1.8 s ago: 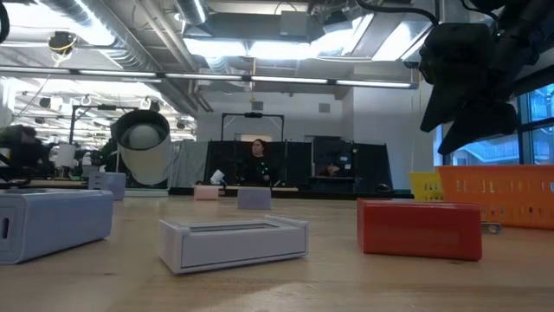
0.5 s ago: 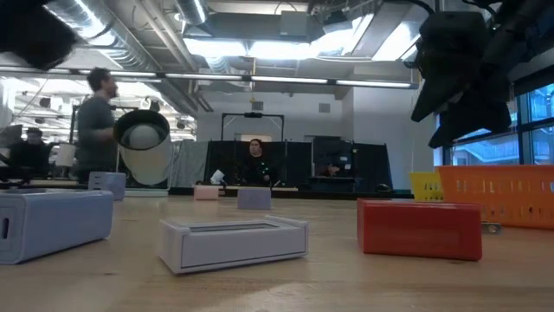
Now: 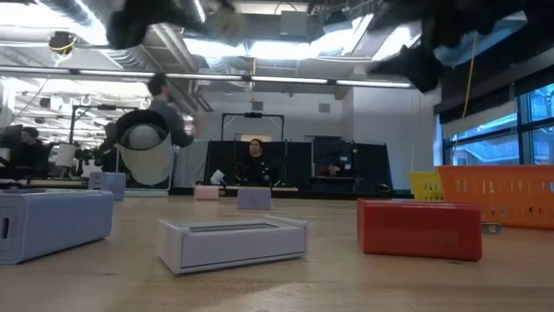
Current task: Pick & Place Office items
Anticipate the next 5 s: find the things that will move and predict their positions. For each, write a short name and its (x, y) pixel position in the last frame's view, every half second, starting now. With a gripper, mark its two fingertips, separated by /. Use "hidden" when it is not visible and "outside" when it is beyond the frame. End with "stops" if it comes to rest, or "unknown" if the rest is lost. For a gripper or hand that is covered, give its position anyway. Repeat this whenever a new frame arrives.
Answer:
beige charger block: (225, 25) hidden hidden hidden hidden hidden hidden hidden (367, 30) (461, 106) (518, 151)
robot's left gripper: (218, 36)/(231, 15) outside outside outside outside outside outside outside (286, 26)/outside (283, 34)/outside (269, 58)/(285, 30)
robot's right gripper: (368, 38)/(368, 78) outside outside outside outside outside outside outside (367, 19)/(365, 33) (496, 125)/(495, 134) (518, 142)/(520, 152)

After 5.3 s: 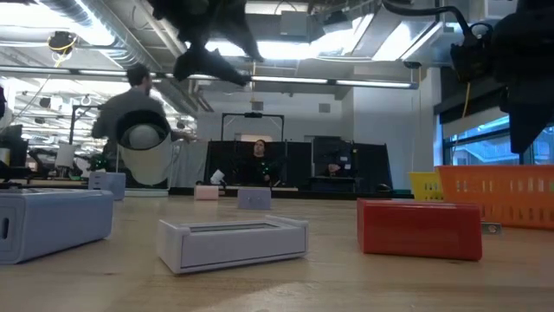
blue-gray charger block: (106, 185) (106, 185) (106, 185) (106, 185) (106, 185) (145, 165) (184, 145) (207, 133) hidden hidden hidden
robot's left gripper: (246, 85)/(263, 63) (213, 113)/(229, 99) (169, 146)/(188, 147) (101, 145)/(122, 156) (85, 181)/(110, 191) (99, 182)/(124, 190) (123, 186)/(136, 188) (245, 86)/(253, 78) outside outside outside
robot's right gripper: (516, 139)/(518, 153) (513, 136)/(516, 153) (498, 133)/(503, 151) (488, 130)/(495, 149) (482, 125)/(489, 146) (480, 123)/(487, 145) (468, 124)/(477, 144) (434, 113)/(446, 132) (349, 11)/(355, 52) outside outside

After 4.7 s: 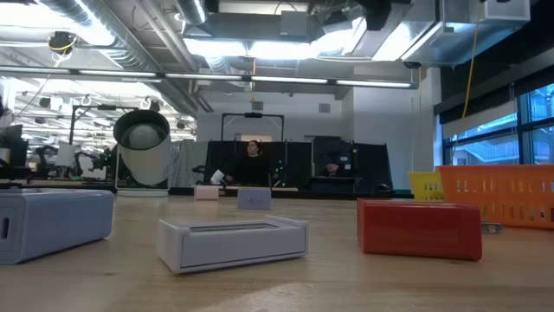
blue-gray charger block: hidden hidden hidden hidden hidden hidden (370, 16) (411, 51) (462, 94) (513, 138) hidden
robot's left gripper: outside outside outside outside outside outside outside (308, 3)/outside (308, 3)/outside (309, 1)/outside outside
robot's right gripper: outside outside outside outside outside outside outside/(343, 12) (466, 67)/(465, 85) (496, 119)/(498, 129) (494, 132)/(498, 138) (534, 160)/(536, 163)

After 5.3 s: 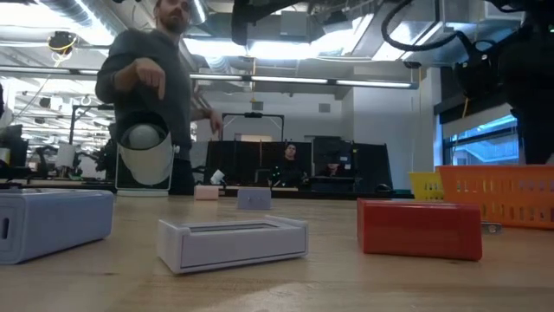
robot's left gripper: outside (307, 10)/outside (255, 114)/(273, 101) (258, 164)/(263, 173) (257, 183)/(262, 187) (264, 195)/(270, 203) (270, 168)/(280, 171) (247, 164)/(271, 157) (242, 194)/(268, 185) (236, 190)/(258, 190) (258, 171)/(278, 168)
robot's right gripper: (534, 171)/(537, 173) (525, 157)/(529, 161) (451, 73)/(456, 88) (429, 62)/(436, 78) (428, 60)/(436, 77) (427, 60)/(436, 77) (426, 60)/(435, 77) (421, 62)/(428, 77) stops

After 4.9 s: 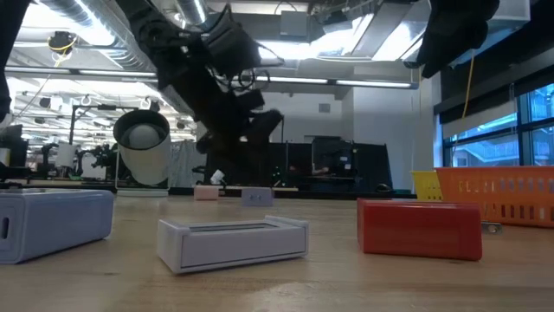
lavender charger block: (257, 197) (257, 197) (256, 197) (259, 184) (268, 140) (294, 46) (306, 17) (308, 12) (331, 33) (424, 75) (508, 123)
robot's left gripper: (256, 173)/(275, 172) (237, 181)/(269, 175) (240, 198)/(276, 193) (244, 203)/(270, 203) (267, 152)/(284, 147) (288, 49)/(300, 48) (289, 9)/(304, 7) (289, 7)/(304, 6) (284, 11)/(307, 2) (272, 27)/(297, 19) (272, 28)/(297, 21)
robot's right gripper: (420, 65)/(425, 78) (416, 67)/(422, 79) (415, 69)/(422, 81) (415, 69)/(422, 81) (399, 58)/(408, 74) (331, 13)/(346, 44) outside/(303, 25) outside/(291, 23) (295, 18)/(301, 33) (419, 77)/(423, 86) (510, 123)/(511, 131)

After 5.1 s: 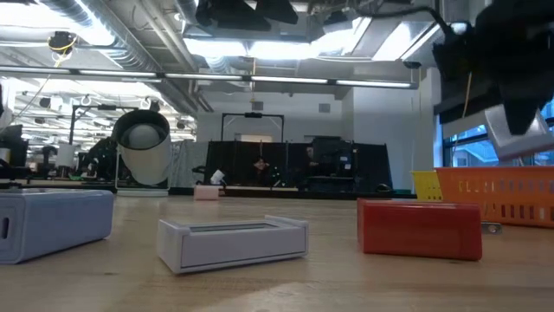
lavender charger block: (518, 132) (508, 151) (478, 166) stops
pink charger block: (206, 192) (206, 192) (206, 192) (206, 192) (206, 192) (206, 192) (207, 192) (232, 160) (279, 23) hidden hidden
robot's left gripper: (272, 28)/(297, 21) (265, 32)/(292, 23) (264, 78)/(289, 68) (224, 146)/(241, 147) (209, 177)/(220, 183) (207, 186)/(214, 191) (207, 196)/(212, 201) (231, 169)/(238, 167) (284, 37)/(291, 19) outside outside
robot's right gripper: (516, 132)/(517, 139) (505, 149)/(510, 157) (488, 108)/(488, 123) (458, 79)/(463, 95) (429, 79)/(444, 95) (399, 73)/(419, 92) (398, 73)/(418, 92) (398, 74)/(417, 92) (378, 64)/(388, 80) outside outside

